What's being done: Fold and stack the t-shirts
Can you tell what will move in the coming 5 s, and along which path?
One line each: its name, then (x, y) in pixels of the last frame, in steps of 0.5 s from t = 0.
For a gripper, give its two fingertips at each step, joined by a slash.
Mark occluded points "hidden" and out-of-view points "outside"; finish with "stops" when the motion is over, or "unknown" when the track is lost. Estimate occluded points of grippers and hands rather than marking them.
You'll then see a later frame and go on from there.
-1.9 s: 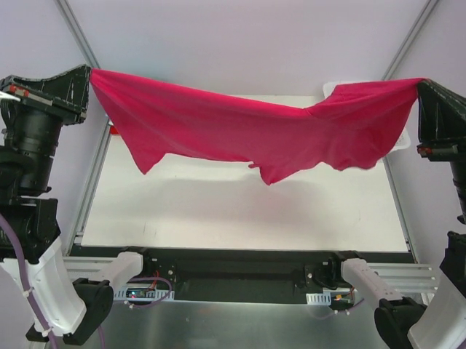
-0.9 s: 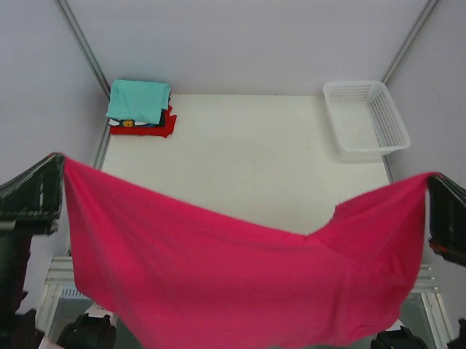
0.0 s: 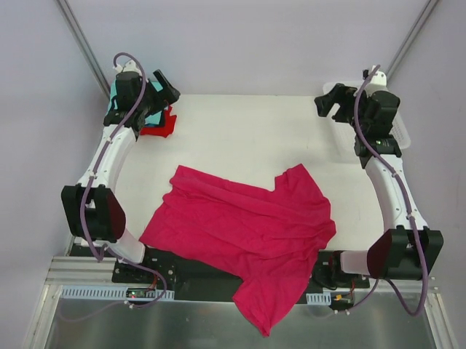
robot's left gripper: (158, 104)/(178, 92) (170, 111)/(192, 104) (184, 145)/(200, 137) (188, 154)/(201, 146) (182, 158)/(193, 151) (183, 158)/(193, 151) (183, 158)/(193, 151) (183, 154)/(192, 148) (182, 159)/(188, 155) (175, 168)/(181, 163) (178, 164)/(179, 164)
robot's right gripper: (317, 98)/(339, 101) (312, 110)/(333, 110) (299, 142)/(316, 150) (300, 159)/(318, 168) (301, 165)/(318, 174) (297, 156)/(311, 163) (295, 158)/(307, 165) (297, 163)/(303, 166) (297, 165)/(302, 168) (298, 161)/(303, 164) (299, 160)/(303, 163)

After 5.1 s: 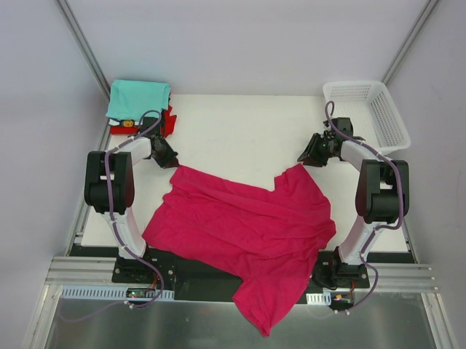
crimson t-shirt: (249, 233) (249, 233) (249, 233) (249, 233) (249, 233) (248, 229) (247, 221) (245, 212) (243, 201) (241, 190) (241, 185)
robot's left gripper: (178, 165)/(179, 164) (179, 163)/(179, 163) (179, 163)/(179, 163) (179, 163)/(179, 163) (179, 163)/(179, 163) (179, 153)/(179, 153) (179, 147)/(179, 146) (176, 135)/(177, 135) (178, 124)/(178, 124) (174, 118)/(175, 118) (171, 118)/(184, 104)
robot's right gripper: (299, 160)/(303, 163) (297, 163)/(302, 166) (300, 159)/(307, 162) (301, 161)/(307, 164) (298, 167)/(298, 167) (300, 158)/(300, 158) (305, 146)/(305, 146) (305, 136)/(305, 136) (301, 127)/(301, 127) (305, 119)/(305, 119) (290, 107)/(304, 114)

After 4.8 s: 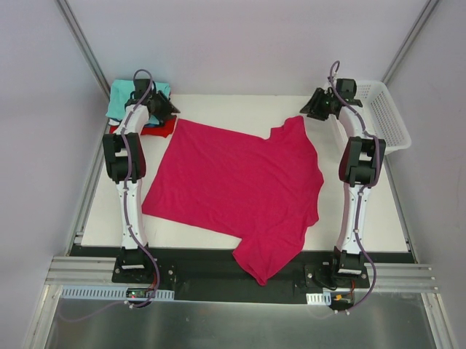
robot's left gripper: (174, 116)/(178, 111) (172, 122)/(185, 108) (173, 117)/(186, 103) (175, 143)/(191, 130) (172, 139)/(189, 126) (174, 141)/(192, 128) (176, 140)/(195, 128) stops
robot's right gripper: (301, 112)/(308, 115) (293, 115)/(305, 124) (274, 114)/(287, 120) (261, 121)/(279, 125) (266, 124)/(284, 127) (267, 132)/(282, 134) (265, 129)/(281, 133) (263, 123)/(279, 129) (259, 120)/(272, 128) (260, 124)/(274, 133) (257, 119)/(270, 128)

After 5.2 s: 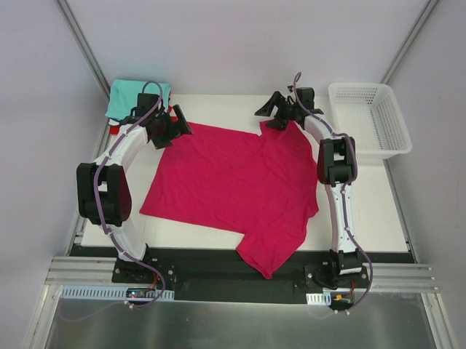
robot's left gripper: (173, 143)/(192, 132) (173, 144)/(192, 133) (172, 143)/(192, 132) (172, 143)/(192, 132) (172, 140)/(193, 130) (175, 142)/(195, 132) (183, 168)/(203, 158) (181, 186)/(201, 175) (182, 195)/(203, 184) (184, 202)/(205, 191) (191, 200)/(212, 190)
robot's right gripper: (256, 115)/(267, 125) (260, 112)/(270, 122) (269, 110)/(279, 120) (268, 108)/(277, 118) (274, 109)/(287, 117) (279, 136)/(299, 140) (288, 170)/(312, 169) (282, 192)/(305, 193) (267, 202)/(291, 202) (271, 212)/(295, 212) (273, 210)/(296, 211)

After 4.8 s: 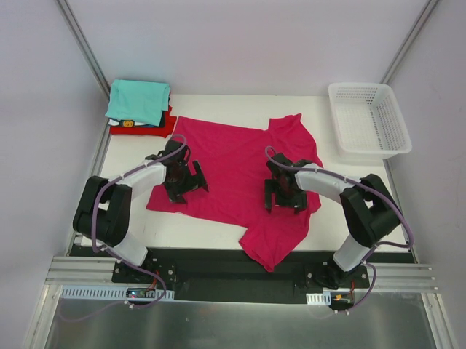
crimson t-shirt: (244, 179) (250, 178) (255, 177) stops
robot's left gripper: (187, 201)/(208, 190) (199, 199)/(220, 189) (205, 200)/(226, 190) (207, 202)/(228, 192) (202, 217)/(224, 208) (196, 218)/(220, 212) (186, 223)/(210, 217) stops
robot's right gripper: (271, 211)/(295, 212) (280, 206)/(303, 208) (294, 202)/(318, 203) (293, 198)/(317, 200) (280, 212)/(304, 212) (274, 228)/(298, 222) (287, 254)/(310, 244) (281, 264)/(299, 254) (282, 264)/(298, 256) stops

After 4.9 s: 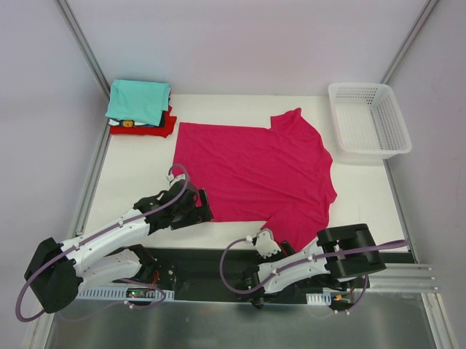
robot's right gripper: (285, 263)/(299, 256) (287, 259)/(300, 254) (287, 257)/(298, 252) (287, 257)/(292, 254) (288, 256)/(288, 256) (279, 254)/(279, 254) (270, 257)/(292, 249) (275, 255)/(297, 249) (285, 255)/(307, 251) (295, 257)/(297, 256) (291, 255)/(291, 255)

